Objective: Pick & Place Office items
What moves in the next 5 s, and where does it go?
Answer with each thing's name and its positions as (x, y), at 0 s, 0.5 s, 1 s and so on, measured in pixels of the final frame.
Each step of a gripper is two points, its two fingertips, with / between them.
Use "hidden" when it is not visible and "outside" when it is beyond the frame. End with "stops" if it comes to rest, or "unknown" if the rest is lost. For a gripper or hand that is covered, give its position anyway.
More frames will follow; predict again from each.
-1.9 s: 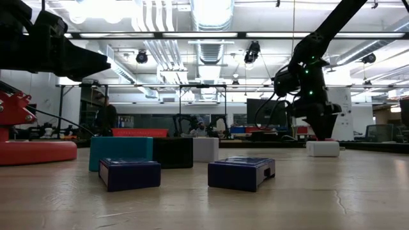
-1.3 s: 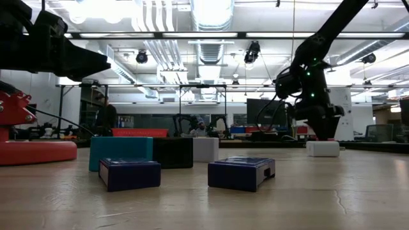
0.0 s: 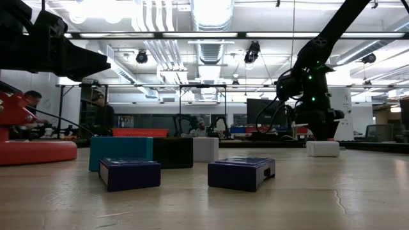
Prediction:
red block: (325, 144) (331, 119) (337, 93) (354, 73) (376, 64) hidden hidden hidden hidden hidden hidden
robot's right gripper: (323, 149)/(328, 147) (330, 134)/(337, 133) (333, 96)/(342, 98) (344, 71)/(354, 77) (384, 70)/(396, 75) outside outside outside outside outside outside

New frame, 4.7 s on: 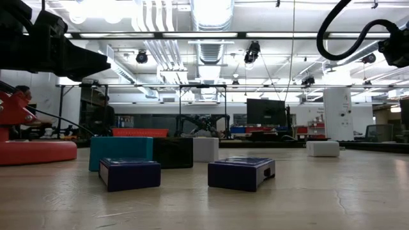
robot's right gripper: outside outside outside outside (382, 63)/outside (325, 77)/(332, 76) (323, 106)/(316, 107) (329, 128)/(317, 128) (327, 140)/(315, 140) (332, 152)/(319, 151) (329, 155)/(317, 154)

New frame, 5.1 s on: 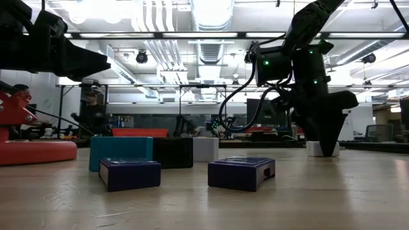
white rounded block: (323, 149) (323, 149) (322, 140) (326, 109) (356, 76) hidden hidden hidden hidden hidden hidden
robot's right gripper: (329, 155)/(318, 154) (326, 155)/(319, 154) (327, 153)/(320, 153) (326, 114)/(329, 116) (345, 77)/(355, 84) outside outside outside outside outside outside

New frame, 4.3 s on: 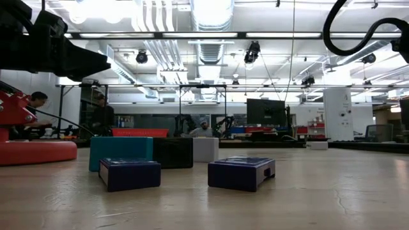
robot's right gripper: outside outside outside outside (396, 67)/outside (334, 87)/(342, 86) (321, 102)/(322, 100) (328, 123)/(326, 119) (327, 129)/(322, 127) (315, 129)/(309, 126) (316, 135)/(310, 131)

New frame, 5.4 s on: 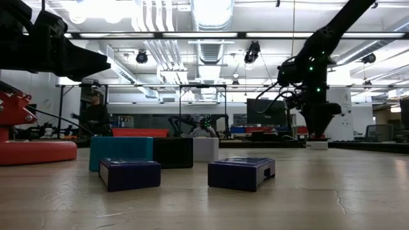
small gray box: (319, 146) (319, 144) (321, 144) (322, 144) (323, 144) (318, 135) (312, 112) (321, 80) (381, 47) hidden hidden
robot's right gripper: (317, 138)/(311, 135) (321, 151)/(315, 148) (320, 150)/(314, 147) (321, 150)/(318, 148) (319, 149)/(318, 148) (313, 143)/(312, 142) (310, 117)/(311, 118) (306, 87)/(309, 87) (365, 60)/(369, 60) outside outside

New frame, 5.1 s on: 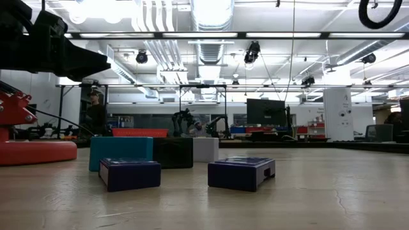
robot's right gripper: outside outside outside outside outside outside outside (323, 36)/(331, 44) (277, 48)/(285, 51) (249, 69)/(252, 74) (235, 119)/(240, 121)

